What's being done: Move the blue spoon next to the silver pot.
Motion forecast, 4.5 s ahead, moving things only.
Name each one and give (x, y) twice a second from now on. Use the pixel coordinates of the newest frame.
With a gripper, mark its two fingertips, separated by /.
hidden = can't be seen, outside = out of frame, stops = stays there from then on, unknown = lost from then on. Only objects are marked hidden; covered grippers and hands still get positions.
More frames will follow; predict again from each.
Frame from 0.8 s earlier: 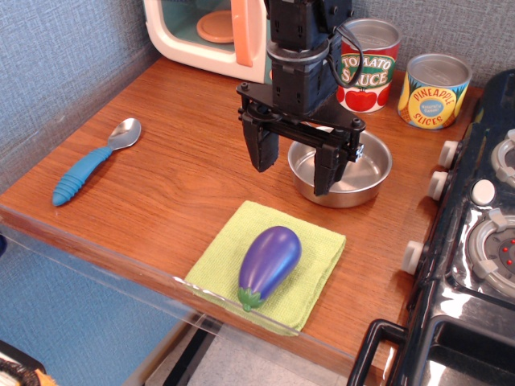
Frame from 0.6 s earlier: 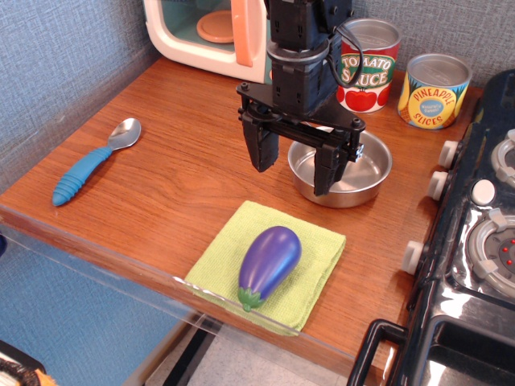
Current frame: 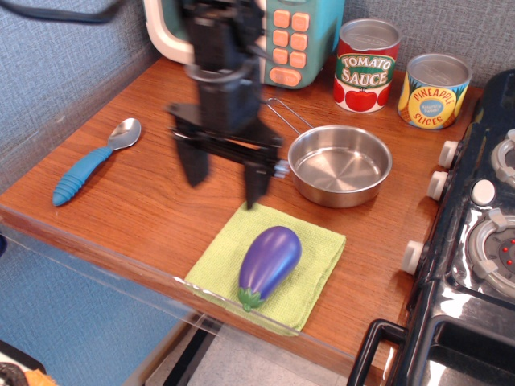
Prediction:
blue-handled spoon: (96, 161) (96, 161) (96, 161) (96, 161) (96, 161) (99, 161) (132, 127) (205, 120) (233, 123) (245, 125)
black robot gripper: (195, 186)/(250, 207) (96, 177)/(148, 200) (67, 172)/(117, 188) (60, 169)/(102, 182) (68, 169)/(98, 181) (78, 169)/(99, 179) (112, 134)/(135, 145) (187, 130)/(208, 139) (214, 132)/(239, 143) (212, 126)/(250, 141)

